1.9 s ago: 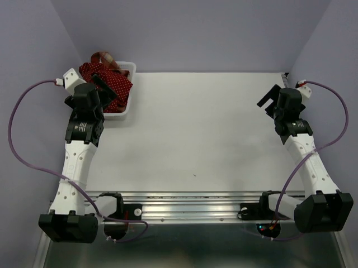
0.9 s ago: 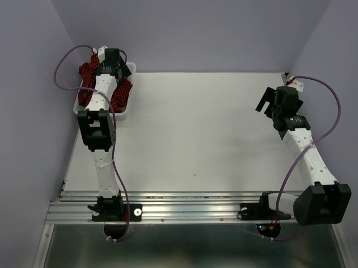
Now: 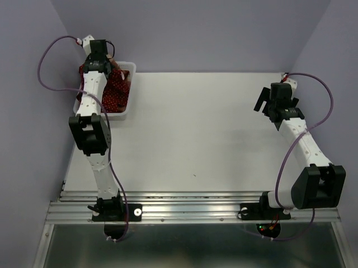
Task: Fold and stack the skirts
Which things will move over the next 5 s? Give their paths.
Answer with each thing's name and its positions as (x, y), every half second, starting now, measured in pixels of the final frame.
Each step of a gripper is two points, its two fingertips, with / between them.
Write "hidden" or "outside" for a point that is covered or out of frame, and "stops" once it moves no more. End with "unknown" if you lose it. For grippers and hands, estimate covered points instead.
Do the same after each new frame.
red polka-dot skirt: (113, 89) (155, 63) (206, 89) (200, 113) (200, 113) (200, 113) (200, 113) (197, 105) (184, 73) (188, 81) (197, 103)
robot's left gripper: (105, 70)/(105, 70) (125, 10)/(125, 10) (189, 50)/(200, 51) (164, 105)/(180, 102) (179, 129)/(194, 126) (190, 138)/(205, 135) (194, 136)/(205, 134) (194, 132)/(194, 132) (170, 53)/(170, 53) (159, 64)/(159, 64) (182, 136)/(200, 139)
robot's right gripper: (262, 106)/(281, 113) (262, 99)/(281, 108) (264, 99)/(282, 109) (252, 107)/(270, 115) (219, 117)/(235, 118) (212, 122)/(226, 118) (211, 118)/(223, 114) (222, 110)/(222, 110) (236, 47)/(236, 47) (232, 54)/(232, 54) (241, 106)/(256, 111)

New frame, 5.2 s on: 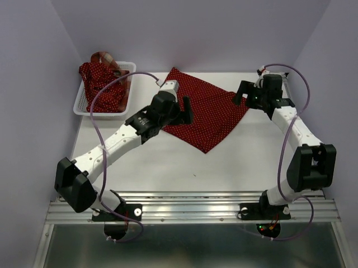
red polka-dot skirt: (199, 109) (199, 109) (199, 109) (199, 109) (198, 109) (197, 111) (198, 96) (203, 59) (200, 87) (193, 120) (193, 121)
robot's left gripper: (174, 115)/(192, 115) (147, 116)/(163, 110) (143, 121)/(157, 114) (145, 124)/(156, 119) (151, 122)/(151, 122) (156, 118)/(156, 118) (159, 45)/(159, 45) (161, 26)/(161, 26) (157, 91)/(157, 91) (136, 127)/(152, 119) (181, 128)/(198, 132)
robot's right gripper: (231, 100)/(247, 103) (196, 142)/(213, 141) (201, 146)/(218, 147) (201, 147)/(217, 149) (207, 148)/(211, 149) (220, 133)/(220, 133) (246, 75)/(246, 75) (252, 34)/(252, 34) (241, 98)/(241, 98) (232, 126)/(250, 130) (239, 103)/(255, 111)

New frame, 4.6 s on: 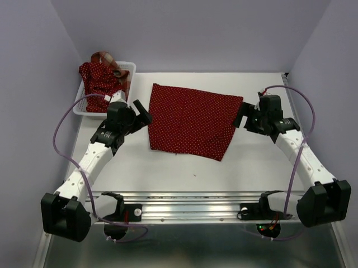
red polka-dot skirt: (193, 121) (193, 121) (193, 121) (193, 121) (193, 121) (195, 123) (196, 124) (199, 127) (209, 131) (212, 130) (204, 131)
robot's left gripper: (136, 124)/(152, 117) (194, 130)/(209, 136) (224, 150)/(236, 161) (217, 151)/(228, 162) (218, 154)/(223, 159) (222, 158)/(222, 158) (223, 160)/(223, 160) (226, 162)/(226, 162) (242, 157)/(242, 157) (236, 155)/(236, 155) (220, 154)/(220, 154)
robot's right gripper: (232, 123)/(250, 128) (243, 98)/(258, 106) (245, 98)/(259, 106) (243, 98)/(257, 106) (243, 98)/(256, 106) (242, 101)/(255, 108) (239, 104)/(248, 109) (245, 106)/(245, 106) (262, 93)/(262, 93) (258, 85)/(258, 85) (233, 76)/(233, 76)

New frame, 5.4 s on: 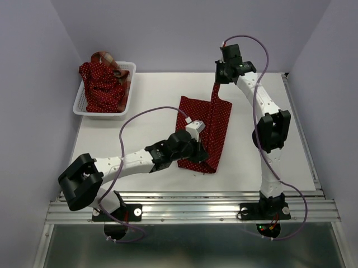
red polka-dot skirt: (204, 133) (202, 133) (200, 134) (197, 135) (196, 136) (197, 135) (197, 135) (197, 135) (197, 132) stops
robot's left gripper: (208, 156)/(208, 156) (198, 155)/(198, 155) (188, 157)/(188, 157) (182, 159)/(182, 159) (171, 158)/(178, 157) (158, 159)/(174, 154) (166, 161)/(181, 157) (170, 158)/(184, 154) (174, 155)/(175, 155) (166, 132)/(167, 132) (168, 108)/(178, 115)
robot's right gripper: (218, 81)/(218, 81) (203, 84)/(203, 84) (192, 93)/(192, 93) (186, 96)/(189, 95) (173, 95)/(186, 94) (179, 100)/(194, 98) (198, 93)/(215, 88) (199, 93)/(214, 92) (201, 103)/(215, 103) (211, 125)/(226, 128) (222, 139)/(238, 145)

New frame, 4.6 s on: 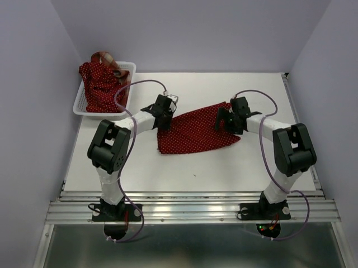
robot's left gripper: (167, 126)/(168, 126) (166, 108)/(179, 116) (147, 100)/(164, 103) (153, 122)/(168, 124) (156, 121)/(169, 122) (163, 123)/(163, 123) (158, 123)/(158, 123) (159, 123)/(159, 123) (165, 120)/(165, 120) (169, 116)/(169, 116) (169, 115)/(169, 115)
robot's right gripper: (213, 129)/(229, 133) (223, 136)/(240, 142) (221, 127)/(239, 131) (217, 128)/(235, 130) (217, 129)/(234, 132) (212, 127)/(228, 129) (198, 127)/(212, 128) (193, 133)/(194, 133) (189, 133)/(190, 133) (190, 123)/(203, 123) (220, 128)/(235, 131)

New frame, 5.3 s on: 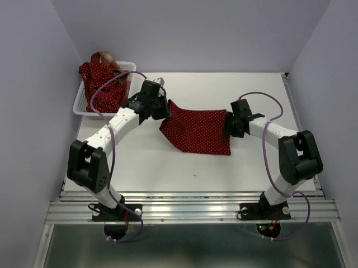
red polka-dot skirt: (197, 131) (202, 131) (206, 131) (208, 132) (208, 133) (209, 132) (209, 132) (209, 132) (209, 132) (210, 131) (211, 130)
robot's left gripper: (171, 116)/(171, 116) (184, 111)/(184, 111) (205, 116)/(205, 116) (222, 122)/(222, 122) (223, 128)/(223, 128) (220, 131)/(232, 131) (218, 117)/(234, 118) (177, 116)/(193, 113) (168, 116)/(184, 111) (165, 116)/(181, 112) (159, 112)/(175, 108)
robot's right gripper: (223, 133)/(233, 135) (224, 137)/(228, 138) (222, 136)/(225, 137) (222, 136)/(225, 137) (223, 138)/(226, 139) (231, 134)/(245, 139) (227, 127)/(244, 132) (209, 121)/(221, 125) (208, 118)/(221, 122) (209, 114)/(223, 117) (201, 131)/(217, 133)

